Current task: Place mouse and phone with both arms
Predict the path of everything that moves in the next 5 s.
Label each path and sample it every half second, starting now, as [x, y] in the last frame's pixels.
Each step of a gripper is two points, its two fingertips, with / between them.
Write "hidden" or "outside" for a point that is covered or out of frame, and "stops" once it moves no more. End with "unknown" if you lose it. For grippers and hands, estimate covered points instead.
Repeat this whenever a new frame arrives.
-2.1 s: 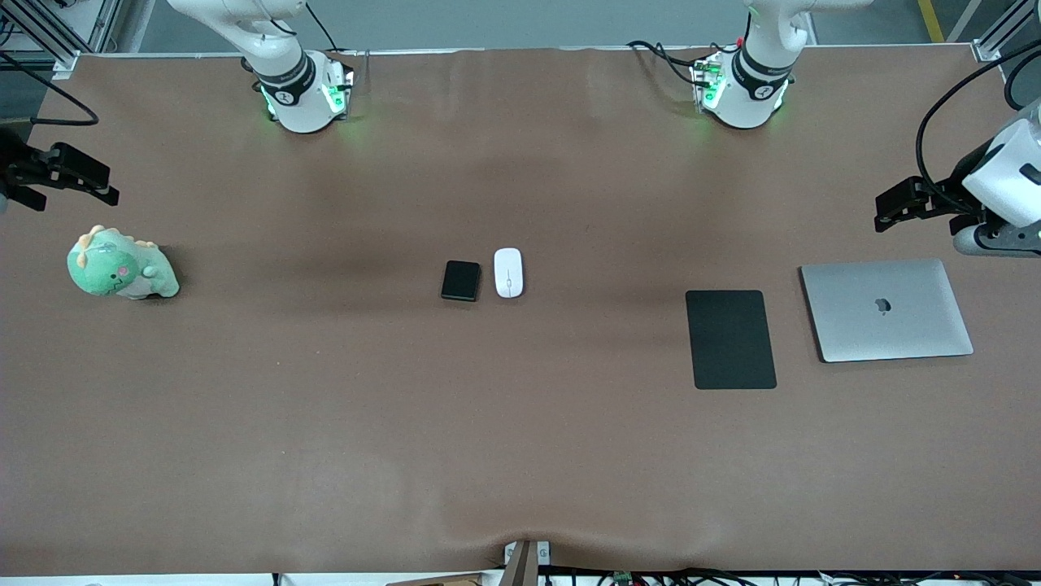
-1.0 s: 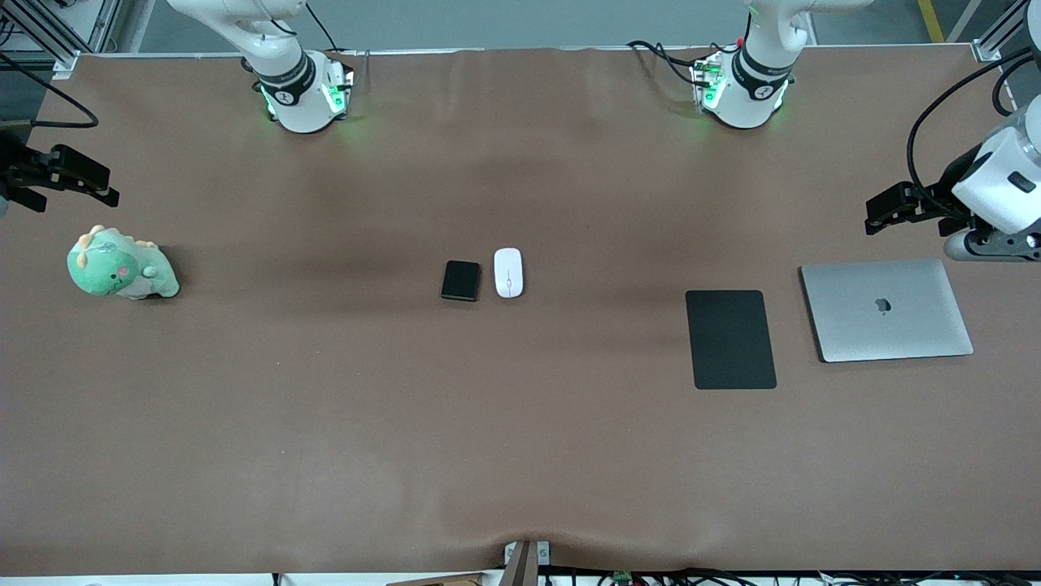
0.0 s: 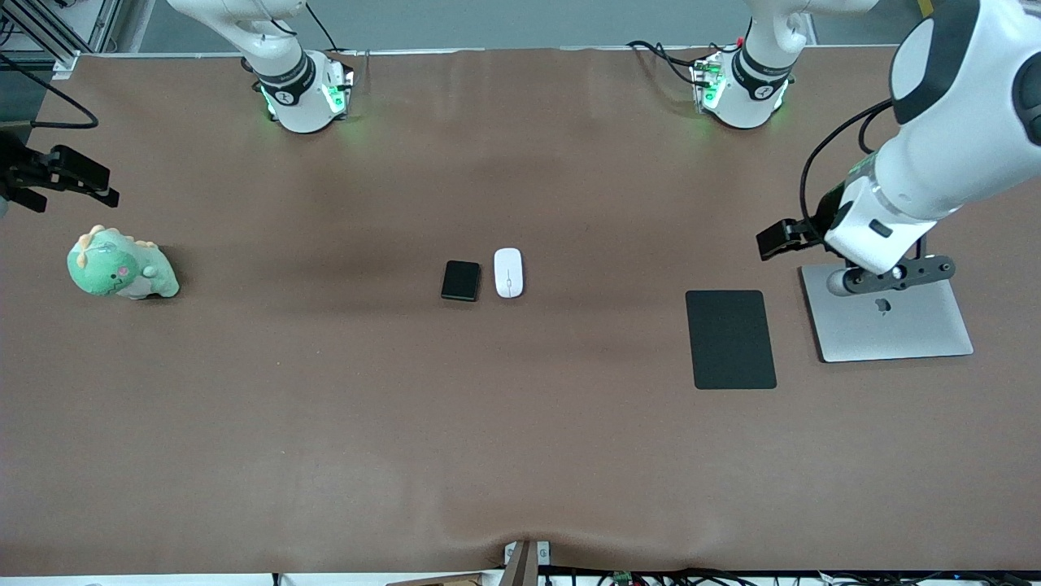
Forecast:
robot's left gripper: [764, 254]/[823, 246] [715, 257]/[772, 249] [654, 251]/[708, 243] [594, 248]/[644, 241] [555, 251]/[603, 245] [514, 266]/[560, 264] [485, 265]/[529, 259] [489, 271]/[531, 265] stops
robot's right gripper: [48, 206]/[115, 201] [49, 206]/[116, 201] [49, 206]/[116, 201] [60, 214]/[125, 209] [96, 239]/[156, 233] [130, 258]/[187, 250] [167, 269]/[223, 257] [209, 261]/[262, 255] [238, 254]/[289, 251] [255, 252]/[306, 251] [262, 255]/[312, 255]

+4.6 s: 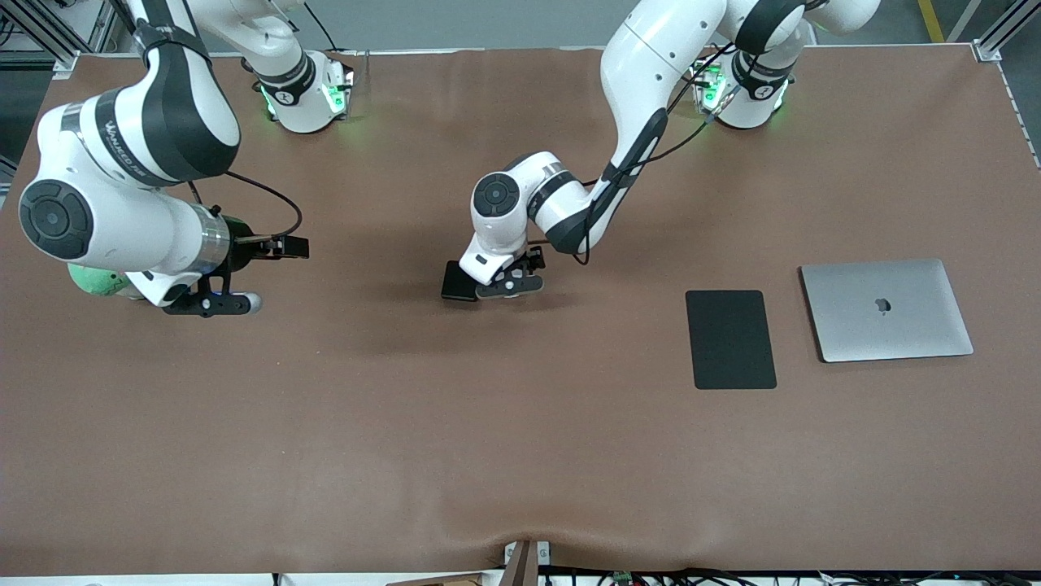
white computer mouse: [509, 272] hidden hidden hidden hidden hidden hidden [785, 315] [778, 312] [770, 312] [758, 318]
small black phone: [462, 280] [462, 280] [462, 280] [462, 280] [462, 280] [462, 280] [462, 280] [462, 280] [458, 282] [431, 288] [387, 293]
robot's left gripper: [487, 277]/[527, 271] [489, 277]/[529, 271] [496, 278]/[521, 274] [498, 287]/[524, 283] [538, 297]/[565, 294] [627, 312]/[657, 308] [716, 321]/[748, 319] [774, 321]/[806, 322] [762, 317]/[793, 318] [761, 315]/[790, 316] [739, 321]/[766, 323]
robot's right gripper: [255, 252]/[306, 251] [266, 255]/[316, 256] [303, 259]/[352, 260] [328, 263]/[375, 264] [381, 260]/[424, 264] [420, 268]/[461, 273] [437, 277]/[477, 280] [442, 282]/[481, 285] [445, 283]/[478, 286] [419, 290]/[453, 296] [371, 294]/[404, 301]

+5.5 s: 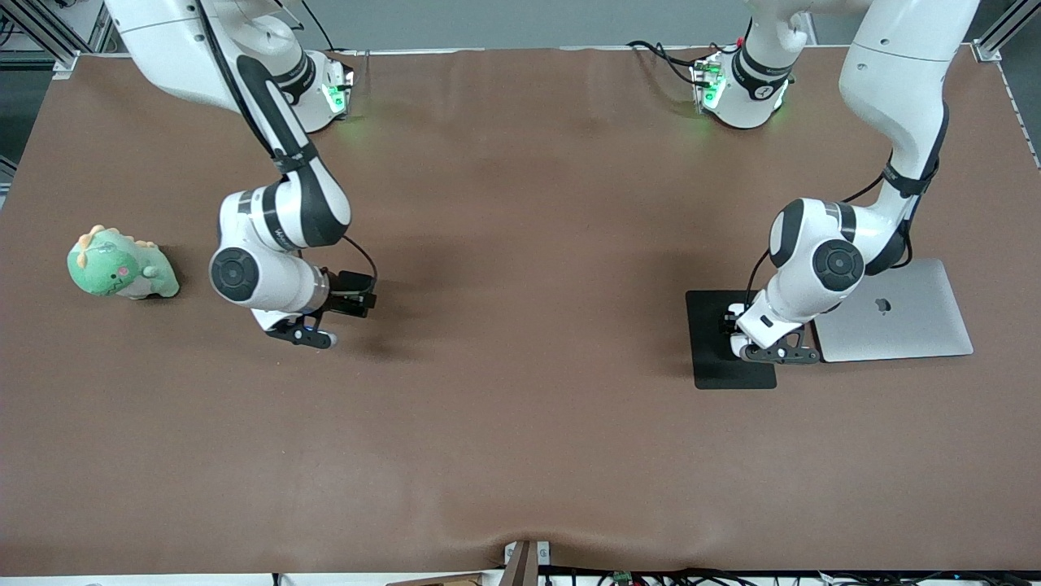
small black phone: [350, 293] [294, 291] [252, 283] [236, 279] [238, 278] stops
robot's left gripper: [728, 335]/[755, 336] [723, 338]/[750, 340] [718, 338]/[760, 341] [725, 338]/[769, 341] [754, 311]/[803, 314] [804, 284]/[858, 288] [846, 261]/[910, 265] [860, 218]/[928, 224] [867, 191]/[938, 195] [861, 191]/[930, 193] [872, 201]/[942, 202]
robot's right gripper: [335, 294]/[368, 300] [280, 292]/[313, 296] [232, 286]/[264, 287] [219, 281]/[252, 282] [223, 280]/[255, 280] [226, 277]/[258, 277] [222, 277]/[260, 277] [202, 296]/[243, 294] [186, 328]/[231, 324] [153, 336]/[202, 330] [138, 321]/[188, 310]

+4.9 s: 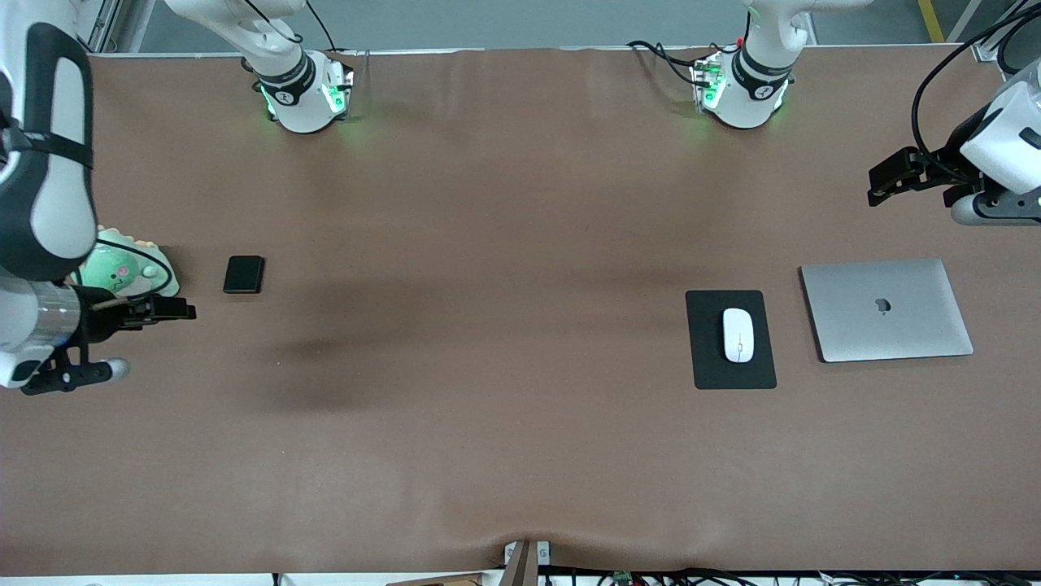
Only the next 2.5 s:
robot's right gripper: [143, 324]/[192, 313] [97, 295]/[156, 278] [52, 239]/[118, 220] [51, 199]/[117, 182] [45, 191]/[113, 175] [29, 194]/[101, 180]

